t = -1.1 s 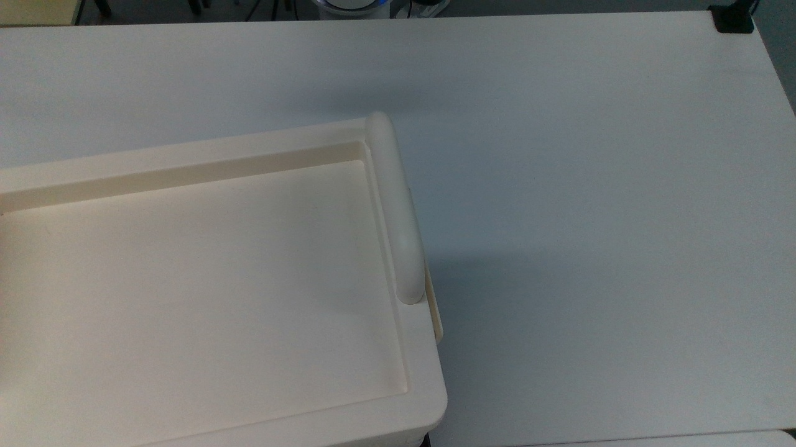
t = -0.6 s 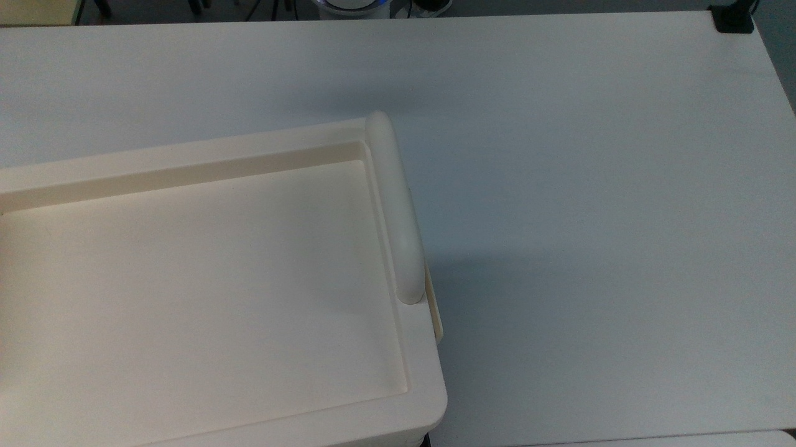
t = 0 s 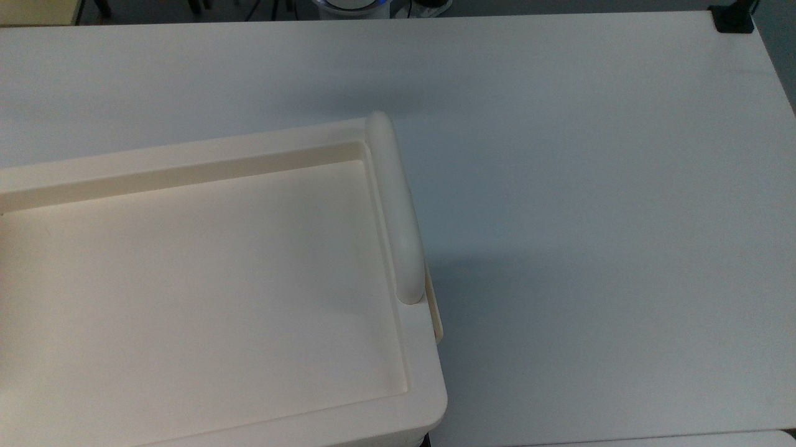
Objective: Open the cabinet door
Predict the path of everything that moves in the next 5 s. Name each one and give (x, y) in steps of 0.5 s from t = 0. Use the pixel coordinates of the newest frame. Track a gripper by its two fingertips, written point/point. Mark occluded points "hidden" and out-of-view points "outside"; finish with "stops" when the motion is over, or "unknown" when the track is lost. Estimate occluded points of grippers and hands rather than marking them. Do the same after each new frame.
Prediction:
cream cabinet door: hidden hidden hidden hidden hidden hidden hidden hidden (211, 180) (195, 152) (158, 130)
gripper: (215, 1)/(291, 2) (222, 14)/(297, 7) (264, 57)/(307, 51) (297, 112)/(318, 109) (287, 164)/(329, 160) (303, 171)/(344, 166) (326, 178)/(344, 176) (325, 172)/(342, 170) (310, 129)/(327, 126) (250, 71)/(279, 66) (121, 12)/(190, 4)

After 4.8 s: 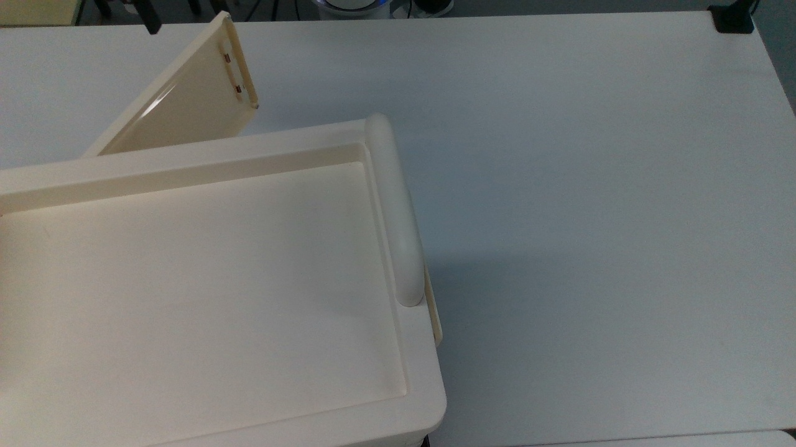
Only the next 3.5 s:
cream cabinet door: (168, 134) (146, 125) (134, 122) (133, 122) (101, 118) (79, 118) stops
gripper: (163, 29)/(225, 19) outside outside (93, 36)/(162, 41) (51, 14)/(120, 22) outside outside (248, 17)/(323, 20)

